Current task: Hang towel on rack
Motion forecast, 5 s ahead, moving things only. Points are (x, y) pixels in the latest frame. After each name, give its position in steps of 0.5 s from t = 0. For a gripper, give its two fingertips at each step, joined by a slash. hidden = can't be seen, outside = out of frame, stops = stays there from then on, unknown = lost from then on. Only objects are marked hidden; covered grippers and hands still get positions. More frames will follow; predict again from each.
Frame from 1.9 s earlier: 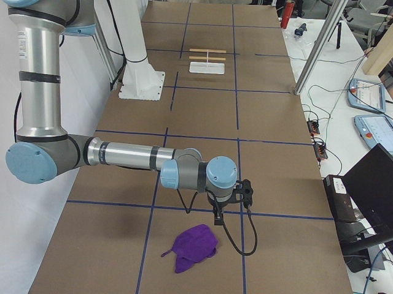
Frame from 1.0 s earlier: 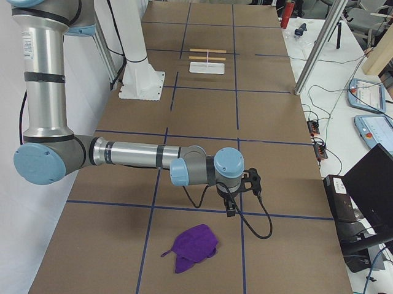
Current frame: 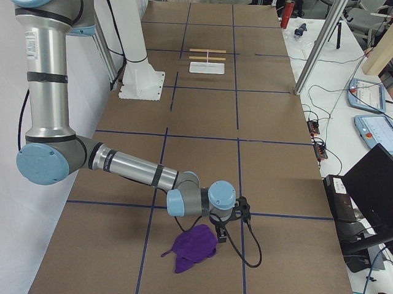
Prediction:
purple towel: (193, 247) (193, 247) (193, 247) (195, 246) (197, 245) (200, 244) (232, 210) (258, 175) (250, 138) (242, 101) (233, 74)
robot's left gripper: outside outside outside outside outside outside outside outside outside/(242, 2) (248, 8)/(249, 9) (246, 20)/(249, 16)
robot's right gripper: (214, 220)/(219, 242) (205, 232)/(209, 254) (196, 234)/(200, 256) (195, 236)/(199, 256) (197, 241)/(199, 250) (208, 232)/(209, 236) (234, 205)/(235, 208) (263, 170)/(265, 173) (267, 132)/(269, 134) (253, 92)/(254, 93) (231, 70)/(232, 72)

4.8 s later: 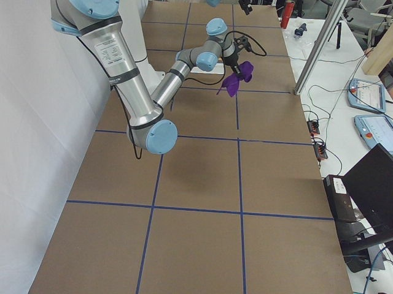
purple towel: (237, 78) (226, 69) (218, 62) (218, 60) stops
robot's left gripper: (248, 15)/(250, 12) (243, 27)/(246, 22) (232, 39)/(233, 34) (225, 45)/(222, 41) (223, 46)/(219, 42) (222, 47)/(219, 43) (220, 48)/(218, 45) (217, 47)/(217, 47) stops
robot's right gripper: (239, 76)/(240, 77) (223, 65)/(224, 66) (218, 58)/(220, 60) (218, 57)/(219, 59) (217, 56)/(218, 58) (215, 55)/(217, 56) (215, 55)/(217, 56) (215, 55)/(217, 57) (212, 53)/(217, 58) (209, 50)/(217, 60) (205, 57)/(213, 66)

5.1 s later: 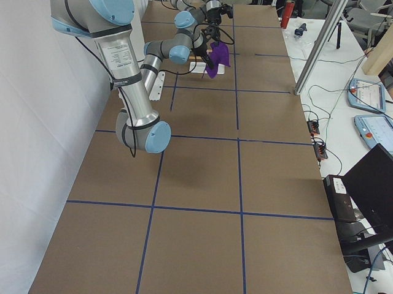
purple towel: (217, 59) (216, 58) (215, 56) (213, 53) (210, 49) (207, 44) (206, 41) (207, 39) (207, 40) (207, 44) (207, 47)
robot's left gripper: (217, 47)/(217, 47) (217, 47)/(217, 47) (216, 47)/(216, 47) (209, 45)/(209, 46) (207, 40)/(206, 40) (203, 35)/(203, 36) (203, 28)/(203, 28) (205, 25)/(205, 26) (205, 28)/(204, 28) (204, 33)/(204, 34) (206, 39)/(206, 40)
robot's right gripper: (204, 59)/(212, 68) (201, 70)/(209, 81) (207, 78)/(214, 90) (208, 84)/(215, 95) stops

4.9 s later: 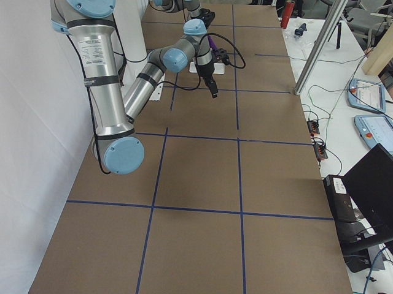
robot's left gripper: (206, 39)/(206, 39) (207, 41)/(206, 41) (207, 42)/(207, 42) (208, 41)/(206, 43) (212, 34)/(205, 44) (221, 24)/(214, 35) (234, 3)/(227, 14) outside outside outside outside
robot's right gripper: (208, 86)/(215, 97) (208, 86)/(215, 97) (208, 86)/(215, 97) (208, 86)/(215, 97) (207, 89)/(213, 100) (209, 102)/(214, 113) (221, 128)/(229, 142) (220, 153)/(227, 171) (217, 163)/(223, 182) (216, 165)/(219, 186) (215, 169)/(216, 192)

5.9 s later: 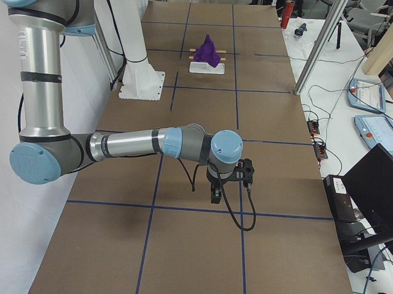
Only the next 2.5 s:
robot's right gripper: (215, 175)/(214, 198) (215, 179)/(214, 202) (216, 190)/(216, 213) (216, 191)/(216, 214) (219, 193)/(219, 216) (222, 194)/(222, 217)

